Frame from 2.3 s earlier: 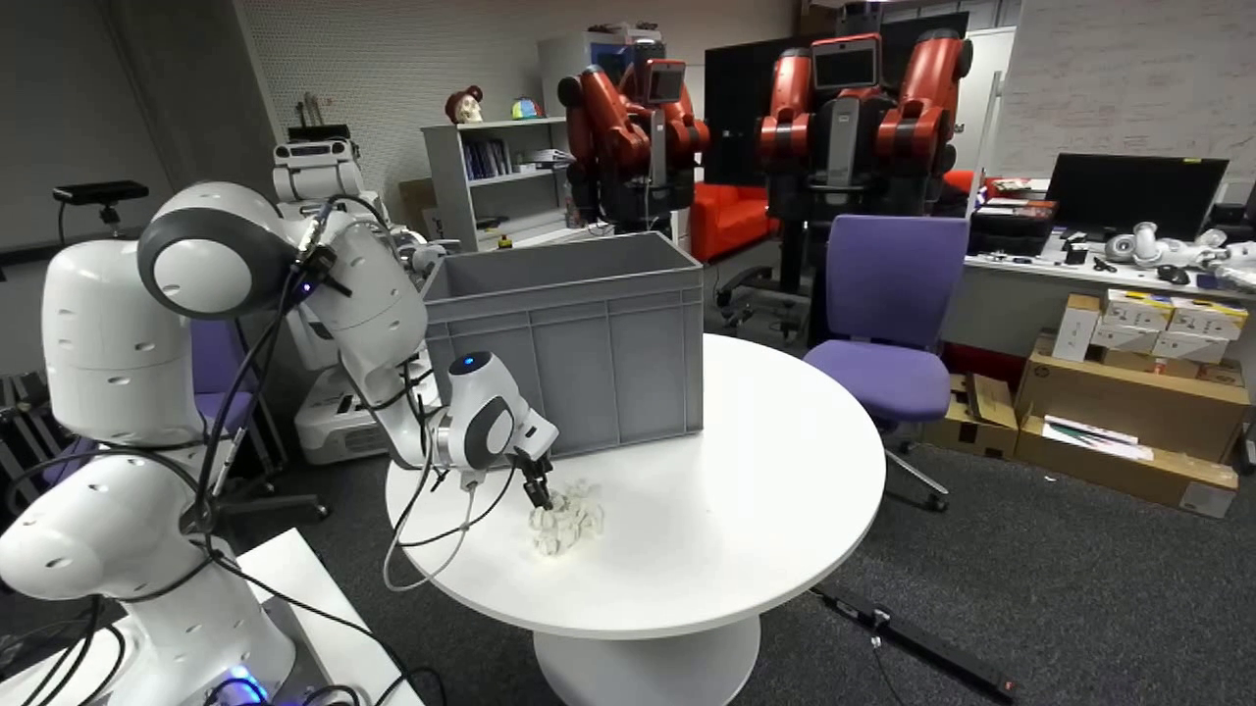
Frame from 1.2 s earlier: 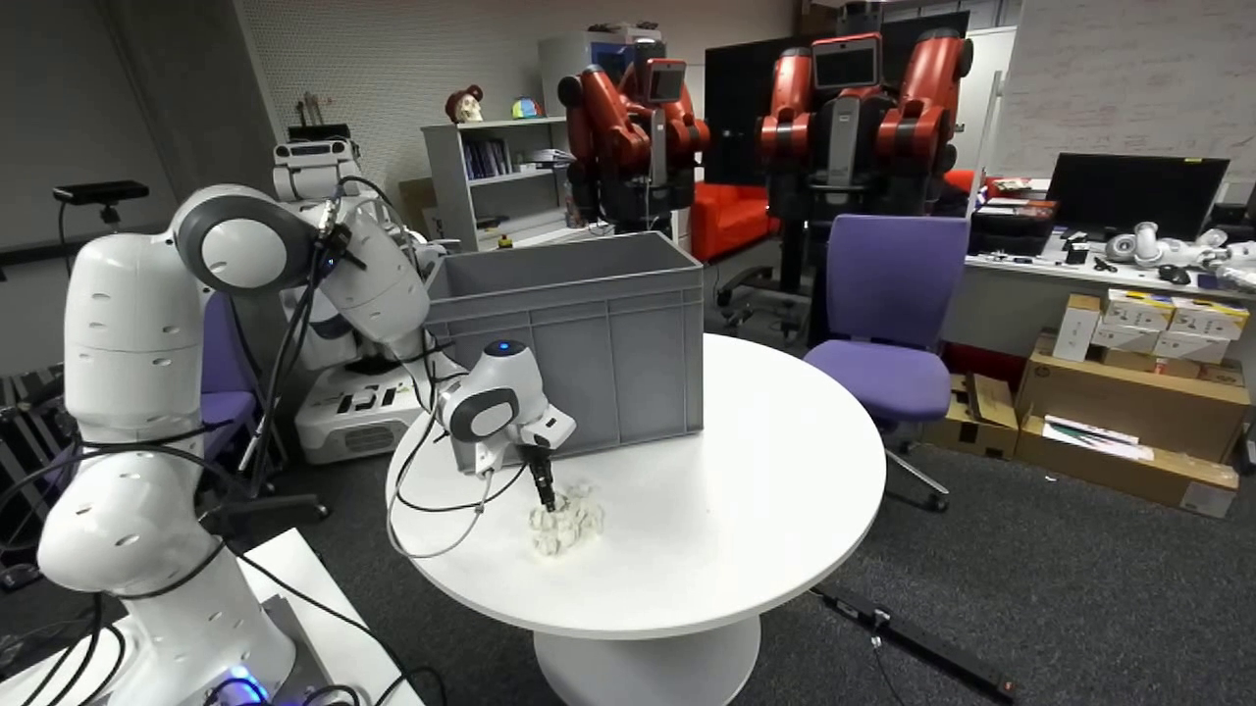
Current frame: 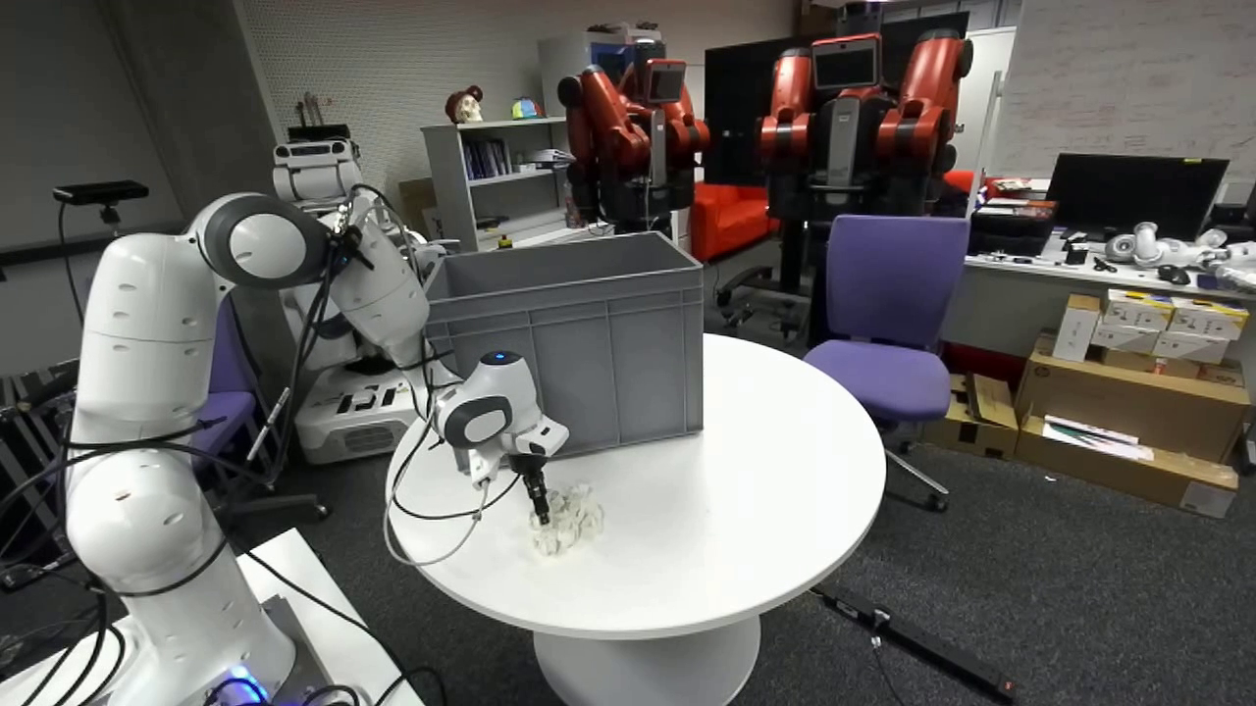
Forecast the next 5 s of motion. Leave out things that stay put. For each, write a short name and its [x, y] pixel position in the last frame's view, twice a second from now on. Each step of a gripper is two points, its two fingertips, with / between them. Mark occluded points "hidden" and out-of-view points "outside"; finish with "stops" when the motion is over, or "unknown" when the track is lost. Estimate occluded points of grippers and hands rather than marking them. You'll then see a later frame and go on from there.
crumpled white paper ball: [544, 520] [545, 518] [550, 507] [559, 482] [567, 411] [549, 311] [494, 247] [482, 253] hidden hidden hidden
gripper: [546, 521]/[538, 494] [549, 523]/[543, 504] [551, 517]/[550, 513] [571, 487]/[571, 485] [587, 419]/[586, 417] [565, 314]/[564, 312] [506, 250]/[506, 248] [493, 254]/[493, 249] [509, 271]/[508, 251] [540, 282]/[539, 255] [567, 332]/[570, 303]

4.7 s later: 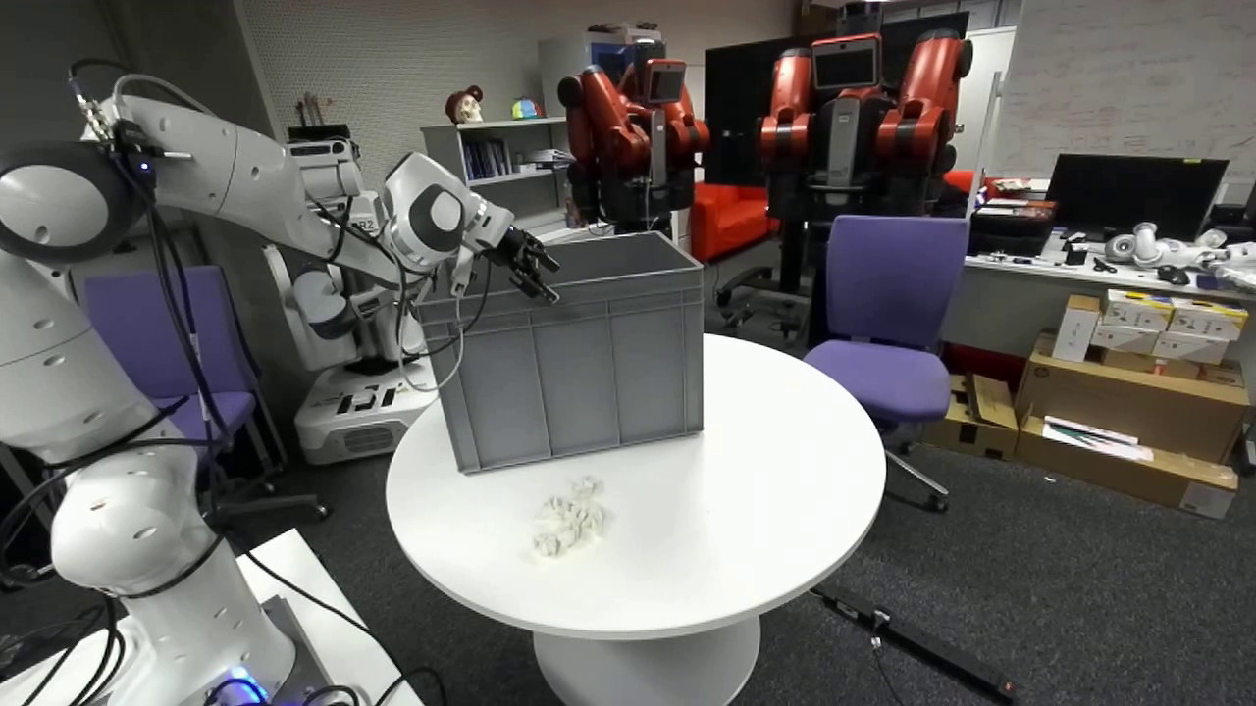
crumpled white paper ball: [589, 518] [589, 518] [589, 518] [589, 518] [589, 518] [589, 518] [589, 518] [589, 518] [592, 516] [599, 488] [606, 417]
crumpled white paper ball: [567, 529] [567, 529] [567, 529] [567, 529] [567, 529] [567, 529] [567, 529] [569, 530] [576, 530] [587, 504] [593, 435]
gripper: [559, 300]/[558, 271] [566, 370]/[571, 340] [568, 441]/[573, 412] [575, 480]/[573, 449] [590, 494]/[586, 461] [598, 508]/[594, 476] [594, 517]/[589, 486] [588, 525]/[583, 495] [588, 522]/[585, 506] [598, 510]/[598, 507] [623, 462]/[623, 460]

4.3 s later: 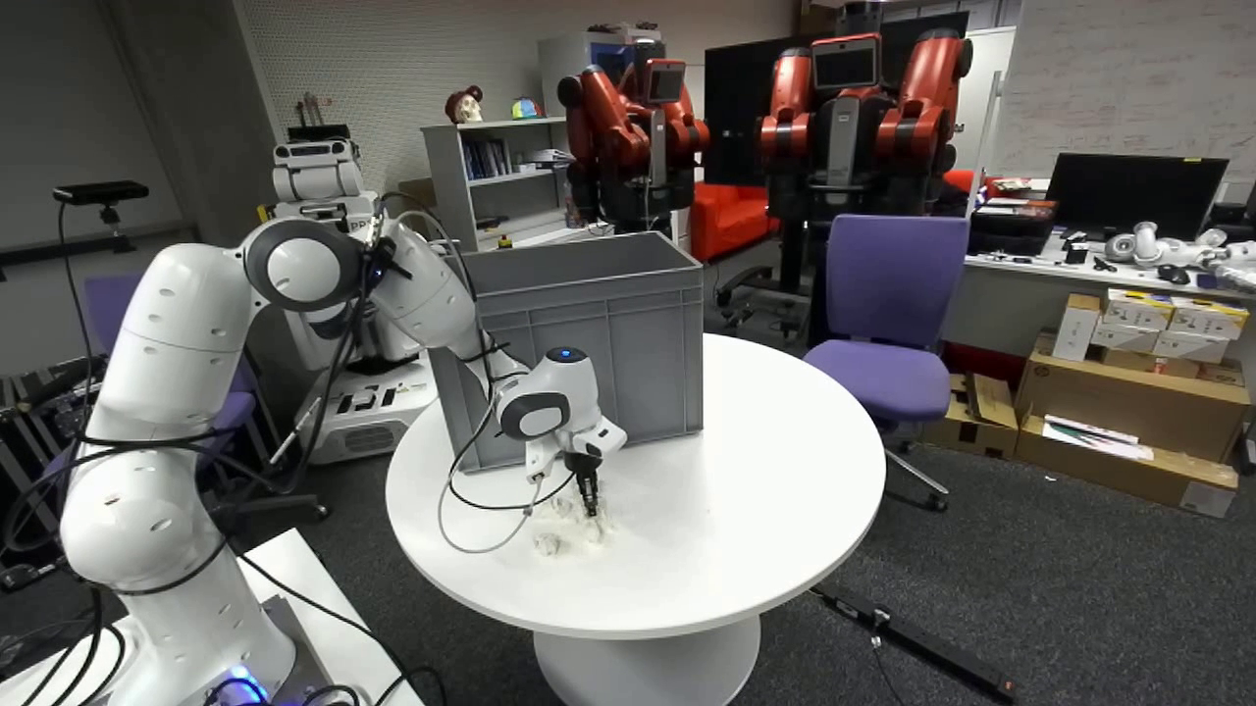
crumpled white paper ball: [597, 512] [603, 441] [610, 370] [613, 299] [560, 261] [524, 252] [524, 257] hidden hidden hidden hidden
crumpled white paper ball: [585, 528] [591, 458] [597, 388] [599, 319] [547, 279] [512, 270] [512, 275] hidden hidden hidden hidden
gripper: [593, 515]/[592, 510] [615, 485]/[615, 483] [630, 403]/[630, 401] [607, 306]/[607, 304] [546, 257]/[546, 256] [516, 259]/[515, 258] [520, 264]/[519, 261] [529, 267]/[526, 251] [546, 266]/[543, 241] [565, 320]/[568, 295] [583, 424]/[583, 399]

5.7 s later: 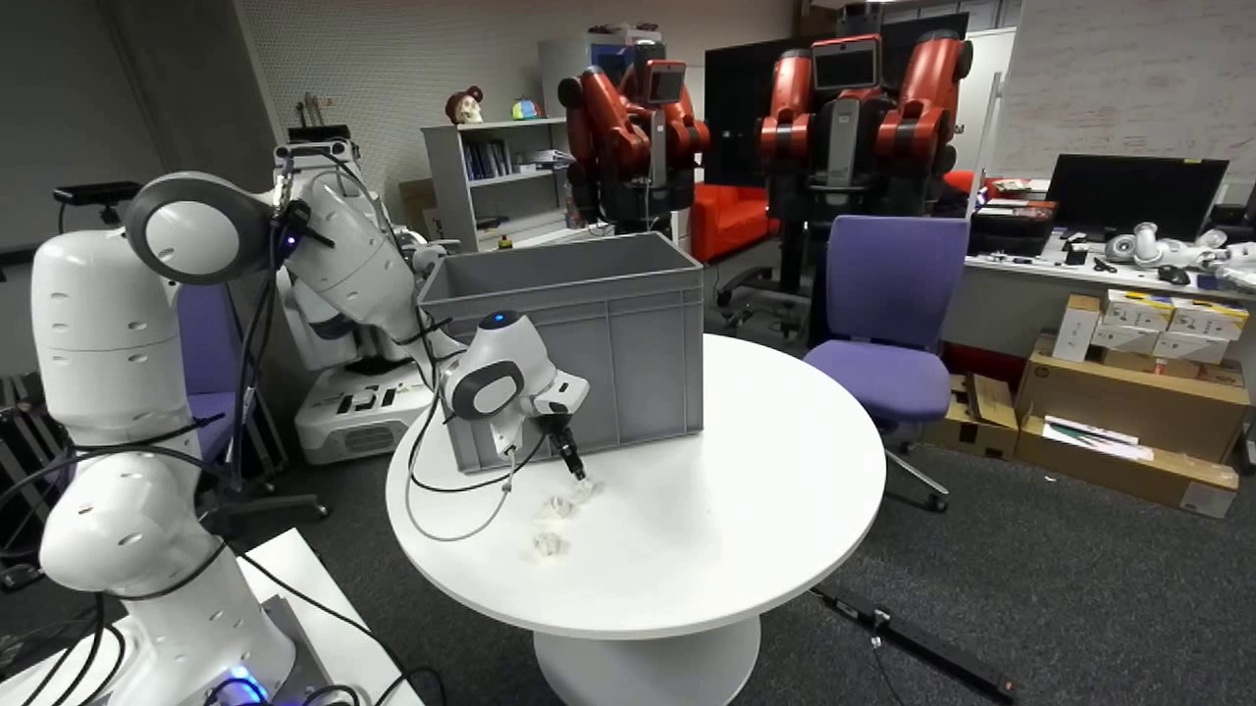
crumpled white paper ball: [585, 488] [585, 488] [585, 488] [585, 488] [585, 488] [590, 487] [606, 471] [616, 437] [621, 411] stops
gripper: [583, 476]/[569, 449] [585, 487]/[569, 459] [591, 497]/[575, 469] [592, 496]/[575, 471] [594, 501]/[579, 479] [596, 494]/[591, 486] [611, 480]/[610, 479] [634, 434]/[633, 432] [631, 416]/[629, 414] stops

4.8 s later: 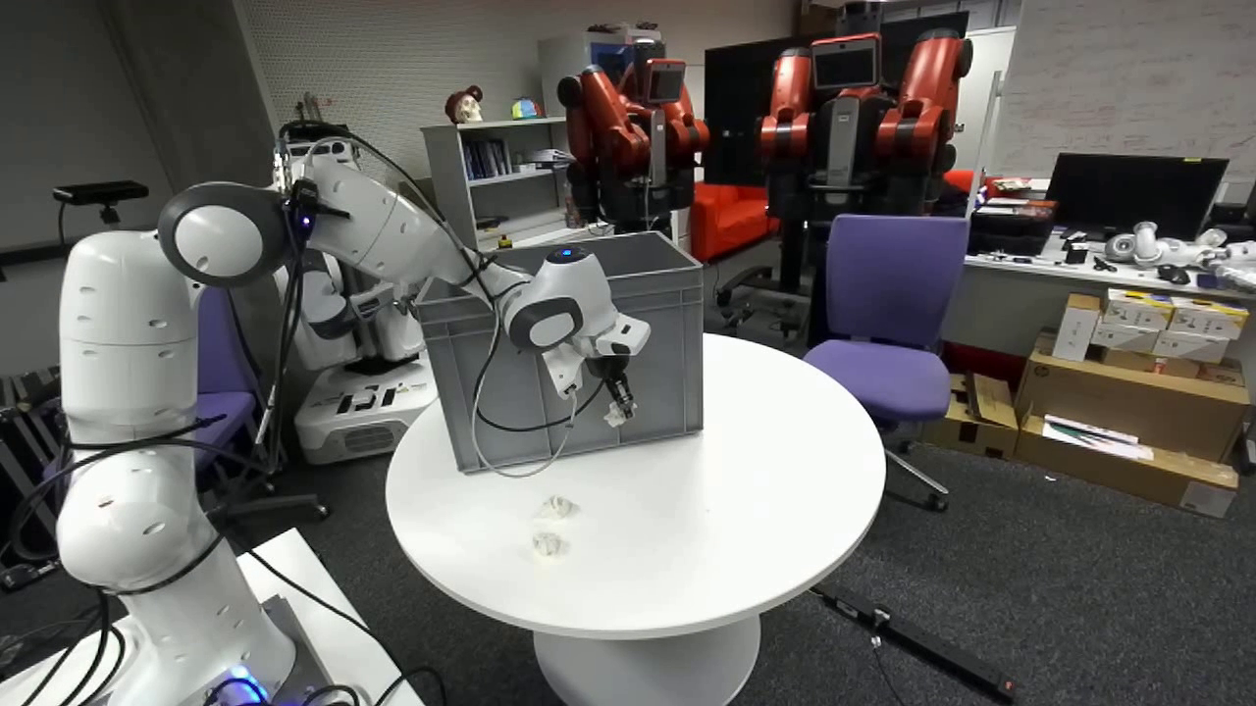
crumpled white paper ball: [620, 414] [629, 398] [631, 359] [613, 292] [582, 256] [556, 257] hidden hidden hidden hidden hidden
gripper: [630, 417]/[629, 415] [633, 415]/[632, 414] [647, 362]/[646, 360] [625, 285]/[624, 284] [592, 249]/[591, 248] [561, 252]/[558, 250] [563, 256]/[546, 248] [572, 255]/[548, 242] [607, 281]/[584, 266] [625, 384]/[602, 362] [610, 440]/[589, 414]

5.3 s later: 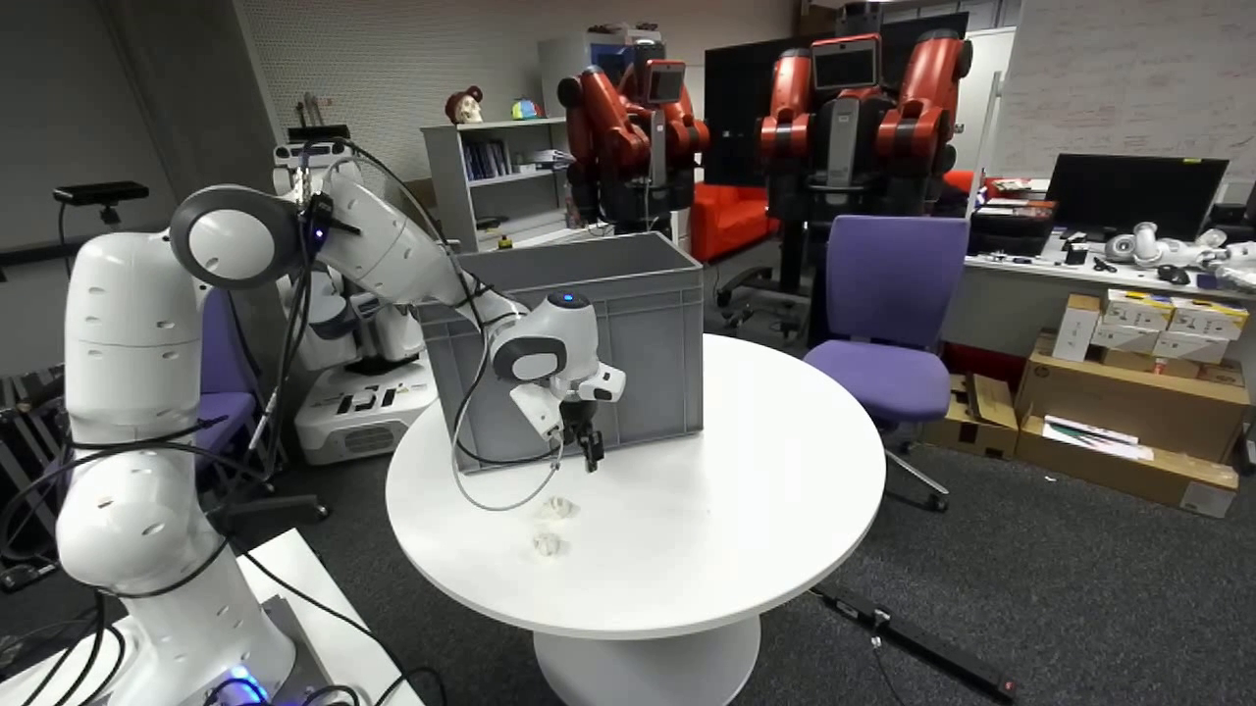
crumpled white paper ball: [559, 508] [559, 508] [559, 508] [559, 508] [559, 508] [558, 506] [571, 488] [579, 433] [581, 370] [553, 333] [525, 297]
gripper: [591, 471]/[570, 446] [582, 485]/[559, 460] [575, 489]/[551, 465] [568, 504]/[543, 483] [570, 513]/[543, 494] [562, 514]/[549, 506] [570, 500]/[567, 499] [598, 442]/[596, 441] [584, 370]/[583, 369] [563, 323]/[562, 322] [528, 287]/[527, 286]

